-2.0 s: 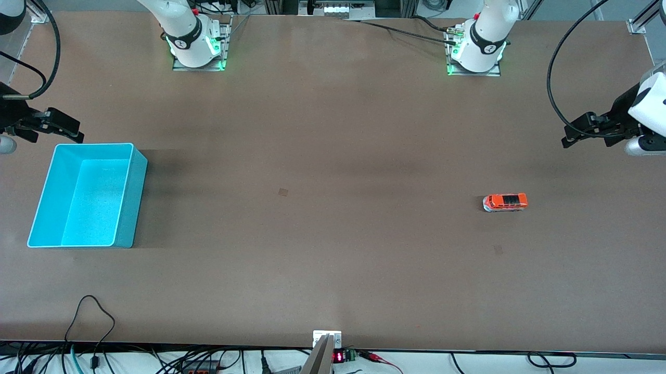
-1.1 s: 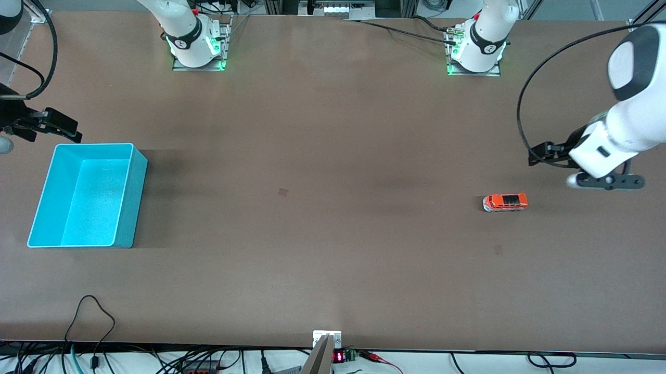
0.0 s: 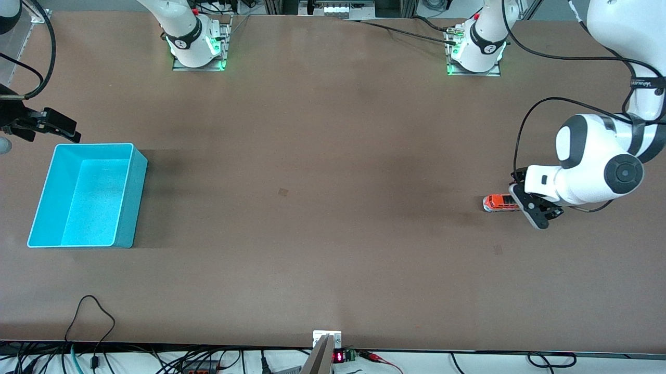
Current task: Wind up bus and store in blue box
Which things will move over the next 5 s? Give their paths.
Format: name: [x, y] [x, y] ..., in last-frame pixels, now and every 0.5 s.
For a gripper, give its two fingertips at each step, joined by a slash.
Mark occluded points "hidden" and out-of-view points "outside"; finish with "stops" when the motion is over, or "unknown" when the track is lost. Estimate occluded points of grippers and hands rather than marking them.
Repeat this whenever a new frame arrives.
orange toy bus: [505, 203] [505, 203] [505, 203] [505, 203] [505, 202] [505, 202] [505, 202] [514, 202] [531, 201] [544, 198] [548, 194]
robot's left gripper: [512, 184]/[530, 209] [510, 188]/[515, 216] [509, 188]/[513, 215] [506, 188]/[509, 214] [503, 190]/[506, 210] [503, 194]/[505, 208] [503, 194]/[505, 208] [510, 193]/[513, 208] [529, 193]/[531, 207] [549, 192]/[551, 206] [547, 180]/[549, 204]

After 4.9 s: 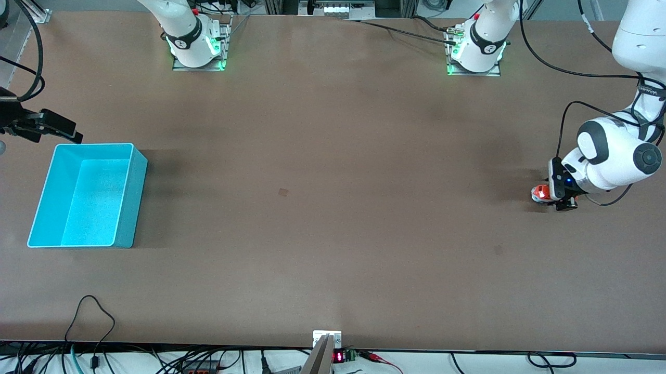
orange toy bus: [554, 194] [520, 193] [455, 188] [357, 183] [288, 180] [233, 177] [178, 174] [163, 173] stops
robot's left gripper: [548, 182]/[550, 203] [553, 179]/[551, 206] [548, 186]/[546, 215] [537, 190]/[545, 220] [533, 200]/[554, 228] [538, 212]/[570, 234] [557, 214]/[594, 222] [574, 194]/[614, 194] [570, 172]/[609, 172] [566, 162]/[605, 161] [567, 159]/[606, 158]
robot's right gripper: [40, 140]/[78, 141] [41, 140]/[79, 141] [41, 140]/[79, 141] [41, 140]/[79, 141] [40, 140]/[78, 141] [41, 139]/[78, 141] [44, 137]/[82, 138] [74, 121]/[110, 120] [85, 117]/[120, 116] [105, 130]/[136, 125] [121, 156]/[144, 136]

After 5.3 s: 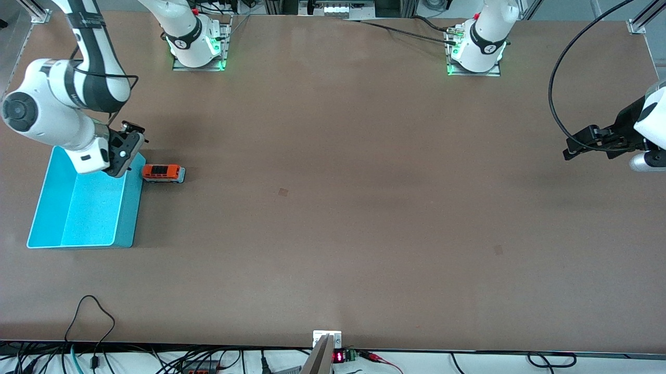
orange toy bus: [163, 173] [163, 173] [163, 173] [163, 173] [162, 175] [154, 184] [119, 188] [91, 179] [97, 175] stops
robot's right gripper: [127, 168]/[143, 143] [144, 179]/[155, 154] [150, 184]/[157, 159] [155, 185]/[161, 160] [164, 181]/[167, 168] [154, 192]/[162, 179] [113, 199]/[127, 187] [78, 186]/[95, 182] [89, 182]/[104, 180] [89, 181]/[105, 180] [61, 180]/[91, 177]

